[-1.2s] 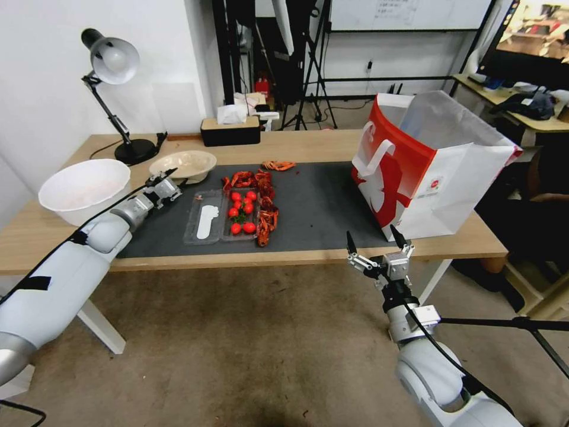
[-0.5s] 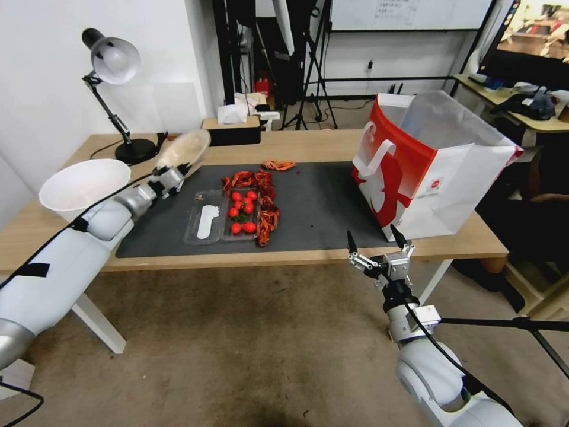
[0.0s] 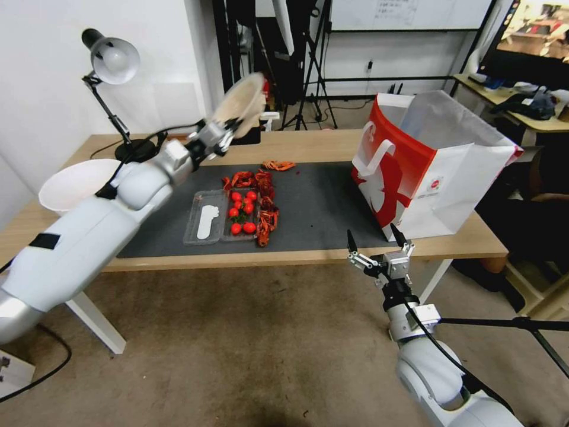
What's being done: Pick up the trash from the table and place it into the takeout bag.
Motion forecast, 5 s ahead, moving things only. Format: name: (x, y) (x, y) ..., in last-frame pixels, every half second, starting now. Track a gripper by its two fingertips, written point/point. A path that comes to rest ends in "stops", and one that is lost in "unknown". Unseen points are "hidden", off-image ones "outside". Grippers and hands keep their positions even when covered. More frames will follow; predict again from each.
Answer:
beige paper bowl: (241, 107) (338, 64) (414, 47) (440, 69) (461, 86) hidden hidden hidden hidden hidden hidden
robot's left gripper: (247, 115)/(247, 116) (335, 72)/(335, 72) (410, 49)/(410, 50) (474, 73)/(475, 73) (456, 94)/(461, 97) (440, 63)/(472, 79) (336, 46)/(378, 61) (290, 55)/(329, 68) (188, 102)/(228, 115) (143, 146)/(187, 156) (122, 180)/(169, 185)

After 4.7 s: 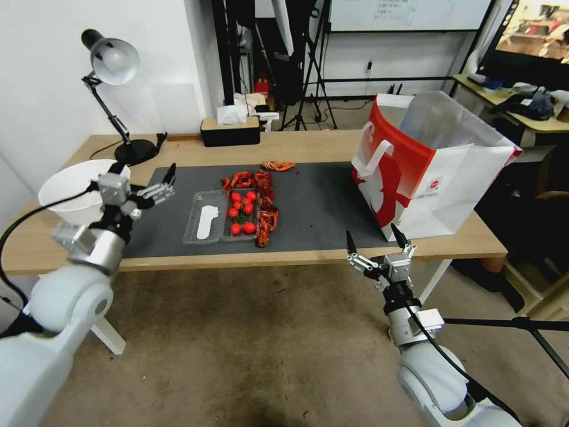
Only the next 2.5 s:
robot's left gripper: (129, 154)/(176, 162) (122, 197)/(168, 201) (121, 225)/(167, 226) (119, 239)/(164, 238) stops
robot's right gripper: (392, 223)/(349, 230) (393, 232)/(350, 238) (395, 241)/(352, 245) (396, 245)/(353, 249) stops

